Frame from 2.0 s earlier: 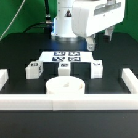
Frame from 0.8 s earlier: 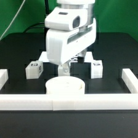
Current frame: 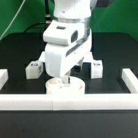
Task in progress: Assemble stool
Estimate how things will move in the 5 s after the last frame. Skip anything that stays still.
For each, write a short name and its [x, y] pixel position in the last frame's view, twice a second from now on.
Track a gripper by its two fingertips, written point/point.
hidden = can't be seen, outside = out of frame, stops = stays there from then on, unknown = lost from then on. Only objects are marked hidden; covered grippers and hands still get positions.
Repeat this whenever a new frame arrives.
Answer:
round white stool seat: [65, 88] [64, 87] [64, 87] [63, 87] [71, 87] [91, 88] [104, 88] [111, 88] [112, 88] [111, 87] [110, 87]
gripper: [67, 82]/[76, 72] [64, 85]/[74, 75] [67, 83]/[71, 79] [69, 81]/[69, 80] [76, 81]/[76, 80] [97, 82]/[98, 82] [110, 82]/[111, 81] [118, 82]/[118, 82] [116, 85]/[120, 79] [107, 76]/[115, 67] [100, 62]/[109, 54]

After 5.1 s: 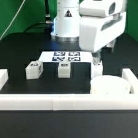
white stool leg with tags: [97, 69] [97, 69] [97, 69] [97, 69] [97, 69] [97, 69] [97, 69] [97, 69] hidden hidden [99, 55]
gripper: [94, 61]/[104, 54] [87, 62]/[99, 55] [82, 63]/[103, 60] [85, 62]/[108, 61] [85, 63]/[108, 62] [86, 64]/[108, 64] [84, 64]/[106, 65] [86, 68]/[107, 68] [92, 70]/[103, 70] [93, 65]/[104, 64] [93, 59]/[104, 58]

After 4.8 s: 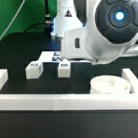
white stool leg with tags: [98, 56] [101, 54] [104, 53] [108, 56] [111, 58] [112, 61] [112, 67] [114, 69] [114, 72] [114, 73] [114, 74]
gripper: [92, 55]/[103, 55] [95, 64]/[107, 63] [100, 48]/[113, 47] [104, 48]/[118, 47] [106, 52]/[120, 50] [105, 53]/[120, 51] [104, 59]/[119, 57] [108, 61]/[122, 59] [107, 64]/[121, 62] [106, 67]/[120, 65] [107, 68]/[121, 66]

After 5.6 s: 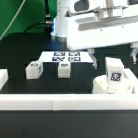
gripper: [103, 67]/[127, 64] [103, 54]/[134, 49] [100, 57]/[130, 52] [101, 58]/[130, 52] [106, 62]/[127, 53] [110, 65]/[121, 54] [115, 67]/[115, 55] [124, 73]/[116, 60] [122, 72]/[116, 62] [119, 70]/[119, 63] [114, 69]/[122, 64]

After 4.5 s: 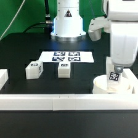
white stool leg with tags: [114, 74] [115, 74] [116, 74] [118, 74] [121, 74] [124, 75] [128, 75] stops
gripper: [119, 70]/[119, 63] [114, 69]/[122, 64] [112, 68]/[124, 65] [113, 66]/[128, 66] [116, 65]/[130, 67] [120, 64]/[131, 67] [128, 64]/[133, 68] [128, 57]/outside [122, 61]/outside [121, 63]/outside [125, 66]/outside

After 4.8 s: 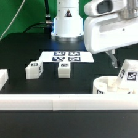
white stool leg with tags: [128, 75] [128, 75] [128, 75] [128, 75] [127, 76] [128, 76] [128, 76] [128, 76] [129, 77] [126, 77] [124, 75]
gripper: [120, 65]/outside [131, 66]/outside [135, 68]/[137, 60] outside/[130, 63] [133, 71]/[129, 67] [132, 71]/[129, 66] [129, 72]/[134, 68] [125, 72]/[135, 68] [122, 71]/[137, 69] [120, 71]/[135, 70] [122, 69]/[133, 71]

